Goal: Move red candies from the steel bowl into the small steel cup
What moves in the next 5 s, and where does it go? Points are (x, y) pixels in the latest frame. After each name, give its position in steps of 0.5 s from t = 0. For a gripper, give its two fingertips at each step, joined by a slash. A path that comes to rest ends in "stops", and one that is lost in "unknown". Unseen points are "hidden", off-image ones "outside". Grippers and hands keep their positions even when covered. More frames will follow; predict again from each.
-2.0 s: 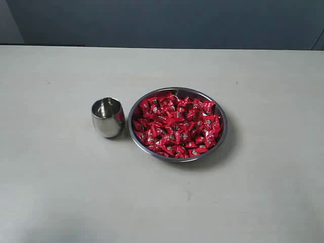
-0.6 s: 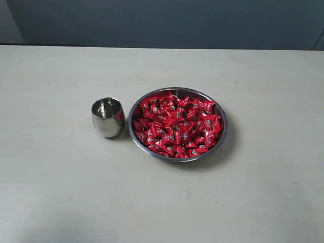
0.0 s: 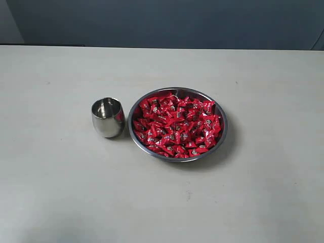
red wrapped candy: (175, 120) (175, 120) (175, 120) (175, 120) (174, 120) (173, 120) (152, 102) (113, 102) (109, 109) (107, 111) (107, 111)
robot's right gripper: outside outside (272, 91)/(272, 91) (193, 103)/(200, 100) (169, 114)/(181, 108) (171, 122)/(179, 118) (174, 108)/(174, 108) (105, 106)/(107, 105) (91, 84)/(106, 77) (148, 80)/(162, 70) (178, 91)/(192, 82)

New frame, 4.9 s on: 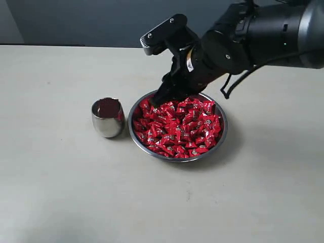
robot's right gripper: (169, 93)/(183, 83) (202, 92)/(217, 86) (200, 108)/(214, 101) (176, 118)/(189, 112) (171, 124)/(184, 118) (173, 133)/(184, 128) (177, 120)/(177, 120) (176, 113)/(176, 113) (171, 124)/(181, 120) (167, 130)/(178, 124) (167, 121)/(167, 121)

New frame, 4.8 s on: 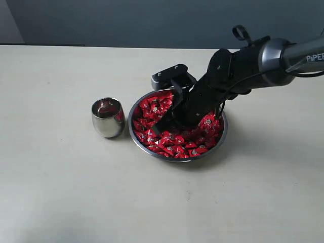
red wrapped candy: (168, 138) (168, 138) (166, 133) (160, 114) (132, 94) (110, 91) (107, 108) (107, 111) stops
robot's right gripper: (168, 129)/(168, 129) (164, 129)/(174, 122) (170, 132)/(170, 131) (165, 109)/(165, 109) (131, 81)/(131, 81) (98, 92)/(98, 92) (102, 101)/(114, 93) (160, 101)/(174, 94) (172, 118)/(184, 110) (179, 105)/(180, 105) (146, 98)/(147, 97)

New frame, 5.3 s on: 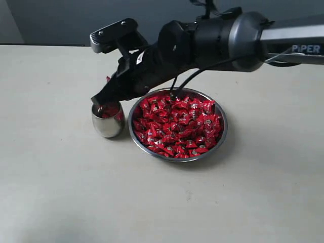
red wrapped candy: (111, 83) (102, 99) (105, 104) (109, 109) (111, 113) (111, 113) (111, 113) (111, 113) (111, 113) hidden (111, 113)
red wrapped candy: (155, 110) (155, 110) (155, 110) (155, 110) (155, 110) hidden hidden hidden hidden hidden (105, 112)
robot's right gripper: (113, 93)/(114, 93) (104, 107)/(104, 107) (102, 113)/(115, 103) (119, 99)/(132, 87) (157, 94)/(170, 84) (157, 113)/(170, 104) (162, 114)/(163, 114) (160, 102)/(160, 102) (107, 92)/(107, 91) (109, 105)/(109, 105) (116, 107)/(131, 96)

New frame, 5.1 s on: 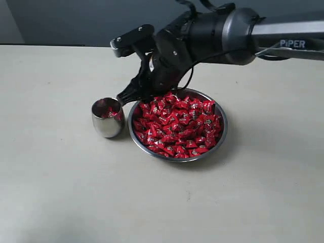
red wrapped candy: (171, 100) (171, 100) (171, 100) (171, 100) (171, 100) (160, 98) (133, 94) (106, 90) (108, 103) (109, 111) (109, 111)
robot's right gripper: (136, 100)/(151, 91) (175, 106)/(189, 99) (179, 110)/(180, 110) (185, 102)/(185, 102) (178, 108)/(189, 102) (182, 110)/(182, 109) (179, 97)/(179, 97) (116, 93)/(116, 93) (108, 105)/(116, 100) (159, 92)/(169, 87) (168, 97)/(181, 92)

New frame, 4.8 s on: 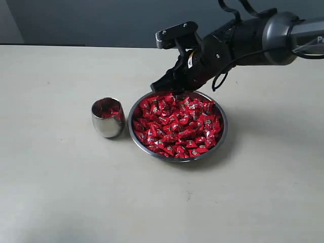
red wrapped candy: (183, 103) (183, 103) hidden (183, 103) (183, 103) hidden hidden hidden hidden (99, 106) (105, 109)
robot's right gripper: (168, 90)/(182, 84) (167, 101)/(180, 97) (175, 103)/(175, 103) (178, 93)/(178, 93) (171, 89)/(171, 89) (179, 107)/(191, 103) (183, 99)/(183, 99) (125, 84)/(125, 84) (111, 102)/(112, 102) (105, 104)/(117, 98) (155, 94)/(166, 89)

